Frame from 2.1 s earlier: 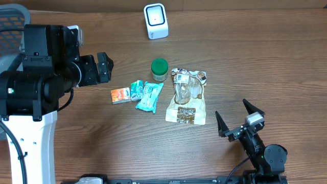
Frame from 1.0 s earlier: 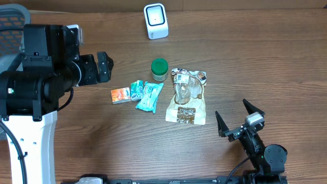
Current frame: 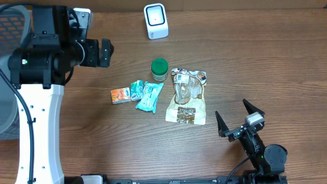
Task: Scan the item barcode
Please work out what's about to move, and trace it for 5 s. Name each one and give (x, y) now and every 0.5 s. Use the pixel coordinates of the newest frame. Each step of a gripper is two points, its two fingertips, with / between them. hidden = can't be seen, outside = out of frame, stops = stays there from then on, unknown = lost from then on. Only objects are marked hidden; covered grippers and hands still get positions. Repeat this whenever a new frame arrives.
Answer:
beige and brown snack pouch: (186, 97) (186, 97) (186, 97) (186, 97) (186, 97) (186, 97) (186, 97) (185, 97) (183, 98) (184, 100) (197, 97)
robot's left gripper: (75, 45)/(107, 49) (65, 45)/(97, 48) (65, 45)/(97, 48) (65, 45)/(97, 48) (61, 51)/(92, 59) (57, 51)/(88, 60) stops
robot's right gripper: (217, 112)/(242, 101) (216, 113)/(242, 101) (211, 118)/(234, 104) (214, 108)/(236, 97) (210, 89)/(231, 85) (206, 91)/(222, 91) (200, 103)/(212, 104) (197, 100)/(206, 102) (189, 101)/(191, 101) (194, 103)/(194, 103) (206, 98)/(209, 99)

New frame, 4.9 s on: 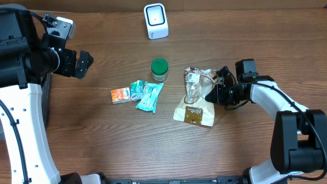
beige and brown snack pouch: (197, 97) (197, 98) (197, 98) (188, 98) (191, 95) (198, 90) (198, 80) (200, 76) (200, 78) (208, 67) (206, 59)
robot's right gripper: (207, 99)/(207, 99) (203, 98)/(212, 100) (211, 93)/(217, 96) (193, 97)/(194, 97) (202, 95)/(202, 95) (207, 85)/(207, 85) (209, 76)/(209, 76) (212, 71)/(212, 71) (200, 87)/(200, 87) (210, 63)/(210, 63) (204, 66)/(204, 66)

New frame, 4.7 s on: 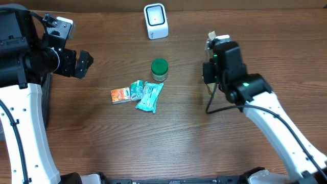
beige and brown snack pouch: (213, 63) (200, 55) (187, 42) (175, 22) (169, 13) (168, 14) (170, 13) (195, 11) (232, 41) (249, 75) (251, 85)
robot's right gripper: (211, 64)/(211, 64) (199, 63)/(199, 63) (190, 43)/(190, 43) (174, 23)/(174, 23) (171, 8)/(171, 8) (168, 16)/(168, 16) (170, 12)/(170, 12) (198, 5)/(198, 5) (251, 51)/(251, 51) (255, 70)/(255, 70) (262, 80)/(262, 80)

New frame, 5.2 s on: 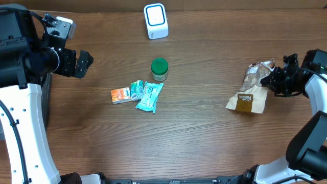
beige and brown snack pouch: (251, 87) (249, 94) stops
robot's right gripper: (261, 82)/(262, 82) (260, 78)/(275, 89) (260, 64)/(276, 78) (230, 65)/(247, 76) (184, 59)/(206, 60) (159, 57)/(181, 53) (154, 59)/(173, 56) (153, 64)/(170, 61) (163, 74)/(181, 74) (156, 69)/(177, 64) (149, 68)/(171, 73)

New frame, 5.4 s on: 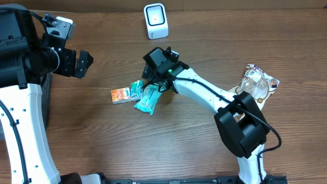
robot's right gripper: (149, 72)/(169, 80) (153, 81)/(171, 79) (152, 88)/(173, 78) (144, 67)/(167, 69) (149, 63)/(171, 67) (148, 66)/(172, 66) (143, 59)/(167, 58) (148, 66)/(164, 65) (156, 79)/(173, 74) (154, 79)/(172, 65) (155, 59)/(179, 63)

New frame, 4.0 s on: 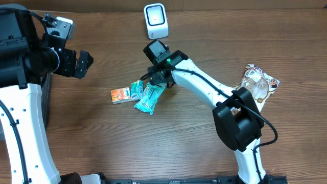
small jar with green lid: (160, 75) (161, 75) (161, 75) (161, 75) (162, 76) (167, 81) (173, 92) (175, 93) stops
robot's right gripper: (156, 79)/(173, 74) (154, 79)/(172, 65) (155, 59)/(179, 63) (158, 66)/(176, 70) (155, 71)/(173, 74) (160, 80)/(176, 77) (162, 93)/(172, 80) (174, 85)/(184, 68) (169, 78)/(185, 69) (168, 85)/(190, 80) (164, 83)/(184, 81)

